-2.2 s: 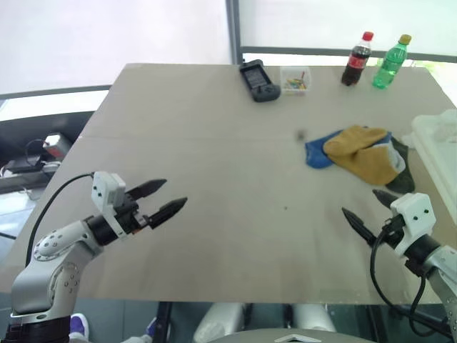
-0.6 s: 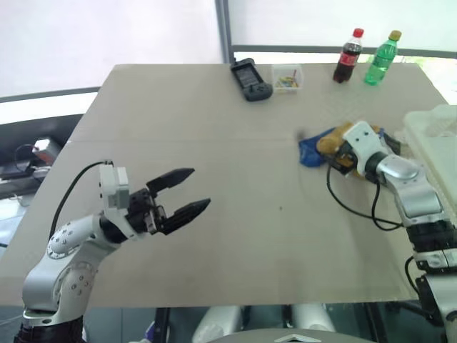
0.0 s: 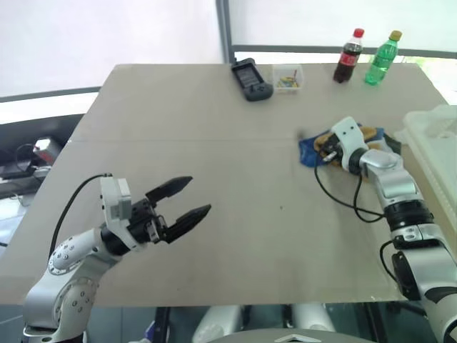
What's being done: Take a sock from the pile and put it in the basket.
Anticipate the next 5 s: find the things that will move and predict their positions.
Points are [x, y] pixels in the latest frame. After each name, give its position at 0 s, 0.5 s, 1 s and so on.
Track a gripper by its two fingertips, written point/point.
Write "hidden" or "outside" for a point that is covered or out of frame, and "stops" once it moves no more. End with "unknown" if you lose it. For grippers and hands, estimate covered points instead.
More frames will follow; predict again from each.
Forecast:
mustard yellow sock: [344, 139] [324, 155] [305, 170] [301, 175] [300, 176] [292, 177] [293, 170] [309, 155] [319, 149] [316, 152] [313, 152]
mustard yellow sock: [356, 158] [336, 175] [317, 190] [311, 195] [311, 196] [305, 198] [306, 186] [323, 168] [332, 164] [326, 170] [321, 167]
blue sock: [323, 147] [323, 145] [323, 143] [324, 143] [325, 143] [325, 144] [325, 142] [332, 137] [335, 133] [333, 133] [330, 132]
right gripper: [328, 142]/[321, 146] [308, 156]/[303, 160] [292, 170]/[287, 173] [292, 173]/[285, 177] [297, 172]/[288, 181] [304, 175]/[290, 196] [309, 171]/[300, 186] [324, 160]/[320, 168] [339, 151]/[330, 161] [336, 154]/[322, 168] [315, 161]/[301, 173]

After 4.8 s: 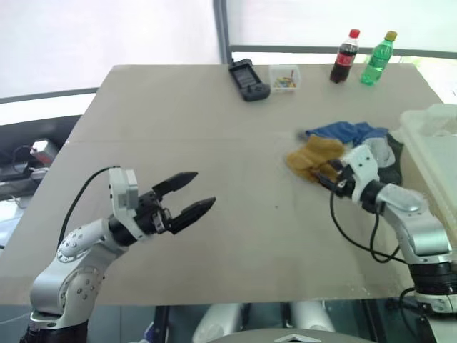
mustard yellow sock: [315, 152] [311, 153] [308, 153] [288, 160] [262, 185] [252, 204] [252, 210] [252, 211] [251, 214] [250, 223] [270, 230]
mustard yellow sock: [323, 167] [320, 166] [319, 164] [317, 168] [314, 176] [312, 178] [312, 179] [311, 179] [308, 180] [308, 182] [309, 184]
left gripper: [199, 172]/[216, 197] [198, 175]/[216, 200] [197, 177]/[215, 202] [197, 179]/[215, 204] [191, 176]/[210, 200] [191, 180]/[207, 205] [201, 189]/[216, 215] [216, 207]/[227, 228] [220, 229]/[221, 235] [208, 232]/[210, 238] [225, 230]/[226, 237]
right gripper: [328, 161]/[313, 174] [308, 159]/[297, 168] [297, 156]/[291, 160] [273, 160]/[269, 164] [252, 193]/[248, 198] [247, 215]/[242, 221] [254, 199]/[247, 218] [265, 179]/[258, 195] [264, 191]/[259, 197] [273, 207]/[270, 214] [303, 218]/[298, 224]

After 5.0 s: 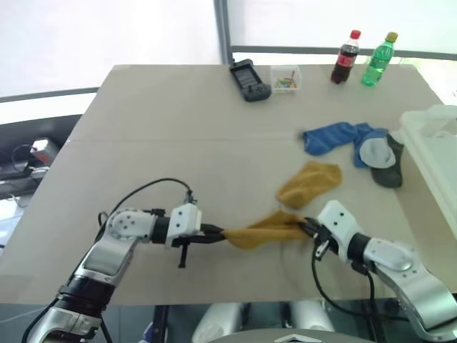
mustard yellow sock: [270, 230] [280, 239] [282, 241] [278, 237] [277, 235] [278, 234] [278, 234] [278, 232] [276, 233] stops
mustard yellow sock: [309, 184] [309, 184] [308, 183] [309, 183] [309, 183] [310, 183] [311, 184] [311, 184] [309, 184] [308, 182] [279, 184]
left gripper: [225, 230]/[226, 237] [226, 214]/[229, 236] [266, 243]/[266, 251] [257, 235]/[257, 239] [249, 220]/[249, 223] [233, 230]/[240, 245] [233, 232]/[240, 246] [237, 228]/[241, 237] [222, 213]/[231, 234] [222, 200]/[233, 221] [209, 200]/[222, 215]
right gripper: [303, 218]/[298, 224] [318, 212]/[303, 230] [307, 215]/[301, 221] [306, 226]/[304, 230] [313, 212]/[305, 224] [310, 211]/[301, 227] [307, 218]/[299, 232] [306, 219]/[300, 229] [324, 181]/[309, 199] [296, 188]/[287, 199] [267, 184]/[258, 197]

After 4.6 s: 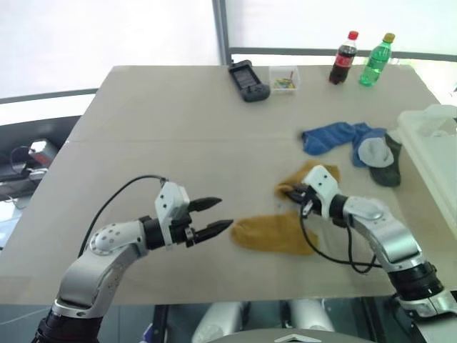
mustard yellow sock: [276, 233] [274, 233] [273, 233] [273, 233] [273, 233] [273, 233] [273, 233] [275, 234] [281, 230] [286, 229] [287, 228]
mustard yellow sock: [307, 182] [273, 184] [245, 186] [247, 186] [252, 185] [270, 192] [273, 217] [275, 230] [282, 227] [288, 227] [288, 226]
left gripper: [222, 199]/[233, 220] [205, 201]/[219, 214] [196, 200]/[212, 207] [209, 200]/[218, 205] [222, 200]/[226, 203] [234, 202]/[236, 205] [237, 211]/[239, 214] [237, 222]/[240, 229] [239, 212]/[246, 233] [235, 207]/[246, 226] [244, 209]/[257, 225]
right gripper: [292, 186]/[284, 192] [261, 183]/[251, 198] [237, 182]/[227, 202] [255, 174]/[249, 185] [274, 166]/[272, 170] [300, 171]/[296, 174] [305, 207]/[302, 210] [307, 224]/[299, 230] [316, 220]/[297, 238] [322, 209]/[307, 225] [308, 216]/[305, 219]

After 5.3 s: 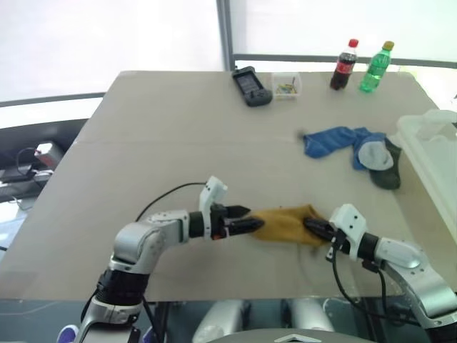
mustard yellow sock: [288, 227] [292, 227] [291, 227] [289, 228] [288, 227] [286, 227] [289, 227] [301, 225] [308, 226] [311, 229] [310, 230]
mustard yellow sock: [288, 225] [293, 224] [291, 225] [289, 226] [288, 225] [287, 225] [289, 225] [300, 221] [308, 222] [311, 226] [310, 228]
left gripper: [251, 210]/[265, 223] [267, 217]/[277, 226] [267, 223]/[272, 228] [261, 230]/[265, 234] [251, 231]/[257, 238] [241, 232]/[250, 242] [272, 232]/[275, 236] [295, 225]/[296, 227] [315, 223]/[317, 226] [321, 230]/[323, 233] [315, 229]/[317, 240]
right gripper: [306, 219]/[303, 222] [304, 218]/[301, 222] [304, 218]/[301, 222] [304, 218]/[301, 222] [304, 218]/[301, 222] [305, 218]/[302, 222] [306, 219]/[303, 223] [308, 220]/[305, 223] [314, 225]/[311, 229] [332, 224]/[327, 229] [323, 214]/[319, 218]

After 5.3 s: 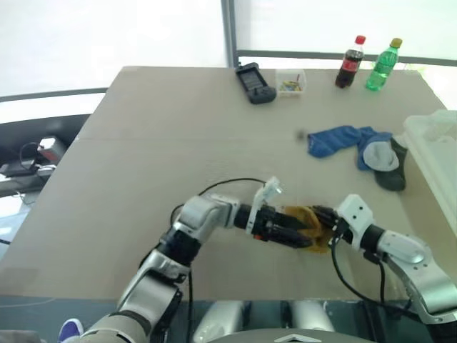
mustard yellow sock: [309, 230] [321, 224] [323, 224] [323, 224] [323, 226] [334, 215] [363, 196] [401, 179] [439, 162] [448, 160] [446, 158]
mustard yellow sock: [308, 228] [319, 222] [322, 221] [322, 222] [322, 224] [333, 213] [363, 194] [400, 177] [438, 161] [447, 159] [445, 156]
left gripper: [309, 227]/[313, 244] [282, 207]/[288, 228] [274, 203]/[280, 225] [267, 202]/[273, 226] [261, 199]/[267, 224] [262, 185]/[269, 212] [266, 172]/[275, 201] [269, 165]/[280, 194] [272, 157]/[285, 186] [263, 155]/[277, 182] [248, 154]/[263, 177]
right gripper: [313, 207]/[311, 210] [328, 195]/[322, 203] [324, 190]/[314, 201] [333, 193]/[313, 209] [335, 210]/[317, 222] [338, 209]/[329, 214] [364, 191]/[359, 195] [402, 173]/[396, 178] [440, 155]/[434, 161] [455, 147]/[447, 153] [456, 141]/[445, 146]

